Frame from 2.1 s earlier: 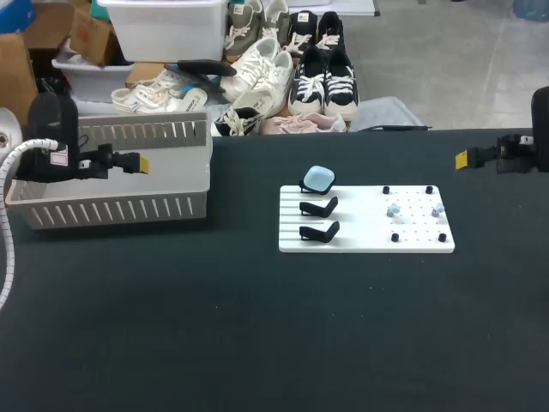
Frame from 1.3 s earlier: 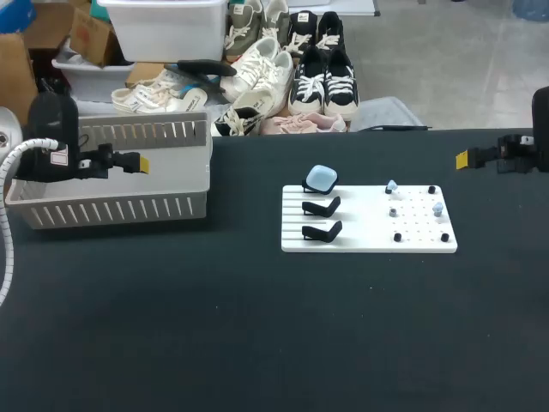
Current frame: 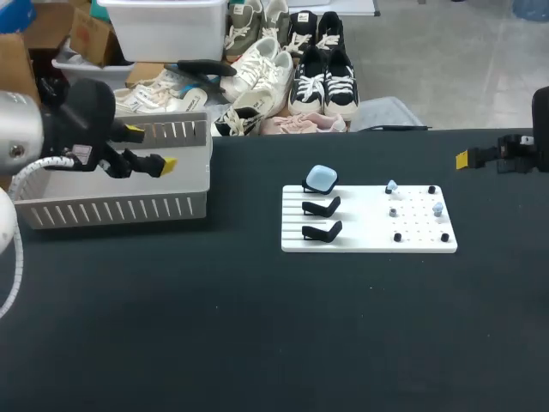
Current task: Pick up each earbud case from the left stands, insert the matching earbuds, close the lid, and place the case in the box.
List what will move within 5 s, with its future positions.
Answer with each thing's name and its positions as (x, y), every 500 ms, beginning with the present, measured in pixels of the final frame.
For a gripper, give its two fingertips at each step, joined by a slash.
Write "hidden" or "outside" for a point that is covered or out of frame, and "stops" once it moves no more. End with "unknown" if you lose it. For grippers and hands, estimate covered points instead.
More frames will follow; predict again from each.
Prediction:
robot's left gripper: (142, 137)/(172, 164) (176, 129)/(188, 169) (215, 133)/(221, 173) (243, 133)/(248, 172) (265, 142)/(269, 177) (282, 149)/(285, 183) (298, 154)/(303, 186) (307, 160)/(312, 191) (312, 162)/(318, 191) (314, 164)/(319, 191) (318, 171)/(322, 189)

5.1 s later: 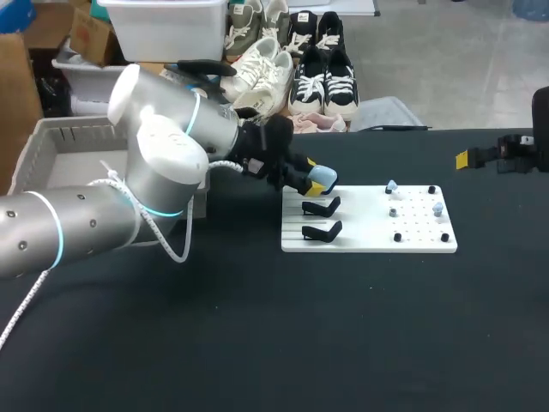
light blue earbud case: (322, 178) (322, 178) (322, 178) (321, 177) (320, 172) (319, 160) (328, 153) (349, 151) (370, 158) (381, 164) (373, 168)
robot's left gripper: (318, 172)/(321, 189) (319, 174)/(322, 188) (319, 176)/(322, 189) (319, 178)/(321, 187) (318, 176)/(320, 184) (317, 159)/(320, 168) (320, 154)/(323, 163) (347, 151)/(351, 162) (368, 159)/(371, 170) (378, 166)/(381, 177) (379, 176)/(382, 187)
robot's right gripper: (460, 163)/(497, 166) (460, 163)/(497, 166) (460, 163)/(497, 166) (460, 163)/(497, 166) (460, 163)/(497, 166) (460, 163)/(497, 166) (450, 166)/(488, 166) (415, 169)/(449, 165) (399, 176)/(431, 171) (400, 173)/(429, 168) (406, 166)/(435, 161)

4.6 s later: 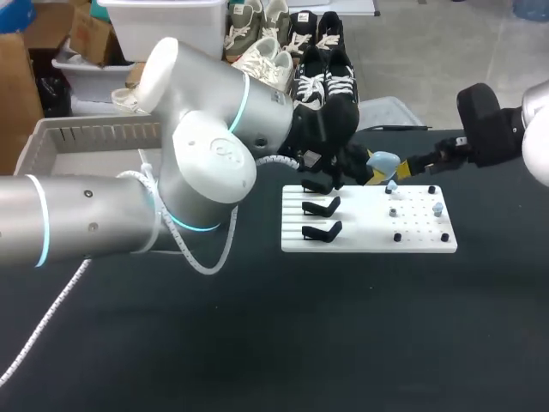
light blue earbud case: (383, 166) (371, 169) (359, 171) (353, 173) (353, 177) stops
robot's left gripper: (378, 166)/(381, 178) (378, 176)/(380, 186) (360, 173)/(361, 184) (354, 176)/(355, 187) (354, 182)/(356, 193) stops
robot's right gripper: (400, 172)/(429, 167) (409, 162)/(438, 157) (434, 167)/(468, 164) (438, 168)/(475, 163) (442, 167)/(480, 163) (444, 170)/(484, 163) (463, 188)/(502, 169) (443, 204)/(481, 182) (428, 204)/(468, 189) (424, 210)/(468, 194) (430, 214)/(460, 203)

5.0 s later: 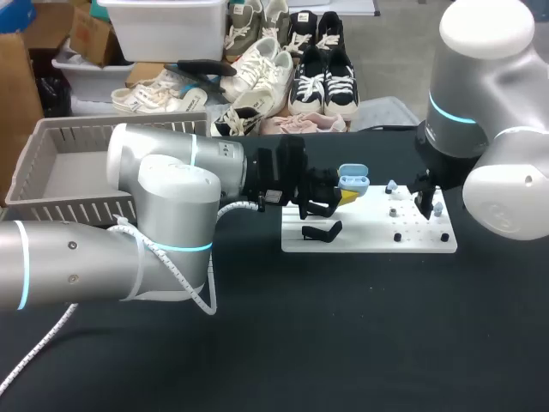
light blue earbud: (438, 209) (438, 209) (438, 209) (438, 209) (438, 209) (438, 209) (438, 209) (438, 209) (438, 205) (439, 196) (440, 194)
robot's right gripper: (430, 214)/(460, 203) (431, 213)/(457, 204) (430, 209)/(453, 201) (428, 211)/(451, 206) (430, 212)/(452, 206) (432, 211)/(448, 207) (434, 211)/(448, 207) (434, 211)/(446, 208) (435, 208)/(443, 207) (434, 195)/(442, 193) (436, 197)/(443, 195)

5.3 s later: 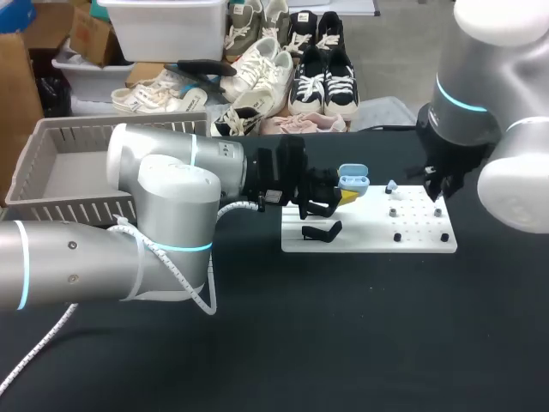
light blue earbud: (440, 195) (440, 195) (443, 195) (434, 190) (404, 174) (378, 159) (367, 165) (364, 171) stops
robot's right gripper: (436, 196)/(444, 194) (436, 196)/(444, 194) (438, 193)/(446, 192) (438, 192)/(447, 195) (400, 174)/(408, 177) (372, 159)/(380, 162) (362, 169)/(370, 173) (360, 171)/(368, 174) stops

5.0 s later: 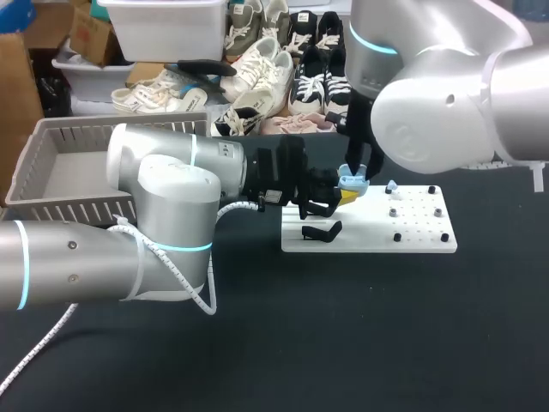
robot's right gripper: (360, 174)/(368, 177) (360, 176)/(368, 179) (359, 177)/(367, 180) (358, 179)/(366, 182) (358, 179)/(366, 182) (358, 180)/(366, 183) (359, 179)/(367, 182) (359, 179)/(367, 182) (359, 180)/(367, 183) (356, 177)/(369, 182) (376, 166)/(392, 172)

